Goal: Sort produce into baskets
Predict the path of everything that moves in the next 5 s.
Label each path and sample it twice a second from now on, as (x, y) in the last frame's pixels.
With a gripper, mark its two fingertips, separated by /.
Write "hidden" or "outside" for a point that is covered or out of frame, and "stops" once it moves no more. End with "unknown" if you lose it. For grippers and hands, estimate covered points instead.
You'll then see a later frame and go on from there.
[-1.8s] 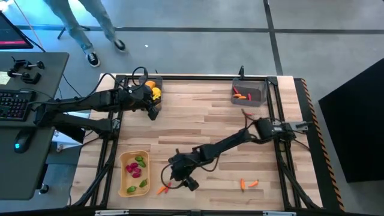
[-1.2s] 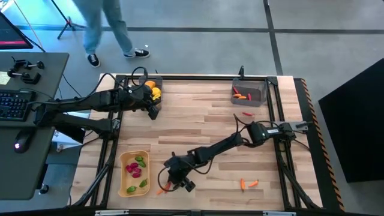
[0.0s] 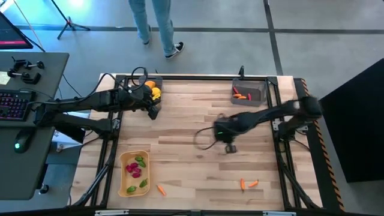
red chili pepper: hidden (246, 103) (252, 90) (251, 95) stops
small orange carrot: (242, 184) (242, 184) (242, 184) (242, 184) (243, 184) (243, 185) (243, 185) (233, 170) (229, 142) (242, 110) hidden
robot's right gripper: (221, 141)/(221, 141) (247, 107)/(247, 107) (252, 93)/(252, 93) (247, 83)/(254, 83) (236, 142)/(240, 142) (241, 183)/(248, 183) (239, 184)/(245, 184) (239, 182)/(239, 182) (224, 124)/(224, 124) (246, 87)/(246, 87) (245, 88)/(251, 87)

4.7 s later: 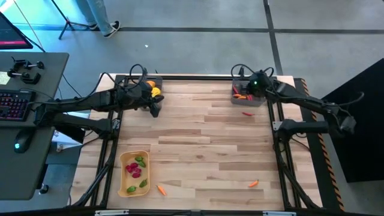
robot's right gripper: (246, 87)/(248, 87) (244, 93)/(251, 91) (247, 110)/(251, 107) (249, 113)/(252, 113) (246, 114)/(246, 114) (259, 109)/(259, 109) (259, 109)/(259, 109) (259, 111)/(259, 111) (247, 118)/(247, 118) (234, 129)/(234, 129) (234, 136)/(233, 131)

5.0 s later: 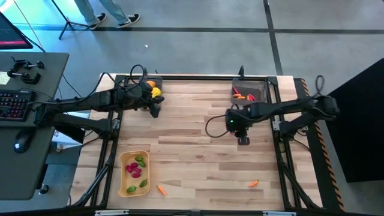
robot's right gripper: (234, 135)/(234, 131) (232, 136)/(231, 132) (230, 119)/(230, 119) (252, 79)/(253, 78) (240, 87)/(247, 84) (247, 148)/(253, 146) (255, 179)/(263, 177) (254, 185)/(262, 183) (253, 187)/(260, 185) (258, 188)/(262, 182) (258, 185)/(259, 177)

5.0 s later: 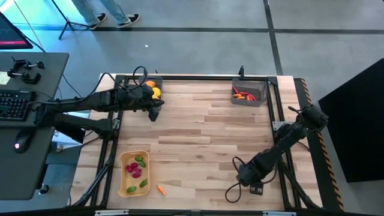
small orange carrot: hidden hidden hidden (244, 112) (242, 100) (241, 97) stops
robot's left gripper: (164, 102)/(164, 102) (164, 102)/(164, 102) (164, 102)/(164, 102) (164, 102)/(164, 102) (168, 97)/(168, 97) (174, 130)/(174, 130) (165, 171)/(163, 175) (167, 188)/(162, 196) (166, 188)/(161, 196) (165, 192)/(164, 194) (179, 163)/(179, 163)
robot's right gripper: (257, 185)/(258, 178) (253, 184)/(254, 177) (252, 179)/(252, 178) (247, 117)/(247, 117) (251, 91)/(256, 92) (241, 88)/(248, 89) (240, 91)/(247, 91) (242, 97)/(250, 96) (242, 97)/(250, 96) (243, 99)/(251, 98) (237, 98)/(242, 97)

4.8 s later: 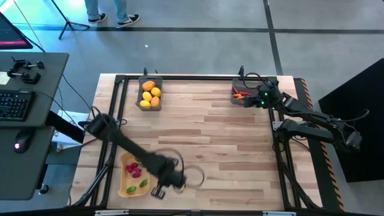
robot's left gripper: (167, 184)/(167, 184) (205, 119)/(205, 119) (230, 96)/(230, 96) (240, 86)/(240, 86) (239, 85)/(241, 88) (227, 81)/(229, 87) (205, 96)/(205, 96) (183, 107)/(183, 107) (165, 108)/(165, 108) (158, 114)/(158, 114) (156, 118)/(156, 118)
robot's right gripper: (242, 99)/(250, 98) (241, 81)/(241, 80) (254, 75)/(250, 73) (246, 76)/(245, 76) (246, 74)/(246, 75) (249, 73)/(249, 72) (247, 74)/(248, 73) (242, 83)/(242, 80) (241, 87)/(240, 85) (241, 88)/(241, 88) (243, 94)/(243, 94)

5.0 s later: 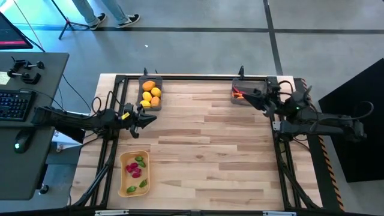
robot's left gripper: (156, 118)/(156, 118) (157, 119)/(157, 119) (157, 119)/(157, 119) (157, 119)/(157, 119) (157, 119)/(157, 119) (157, 119)/(157, 119) (150, 116)/(150, 116) (143, 113)/(143, 113) (145, 114)/(145, 114) (151, 128)/(151, 128) (151, 128)/(151, 128)
robot's right gripper: (243, 94)/(243, 94) (249, 106)/(249, 106) (247, 115)/(247, 115) (244, 123)/(244, 123) (241, 125)/(241, 125) stops

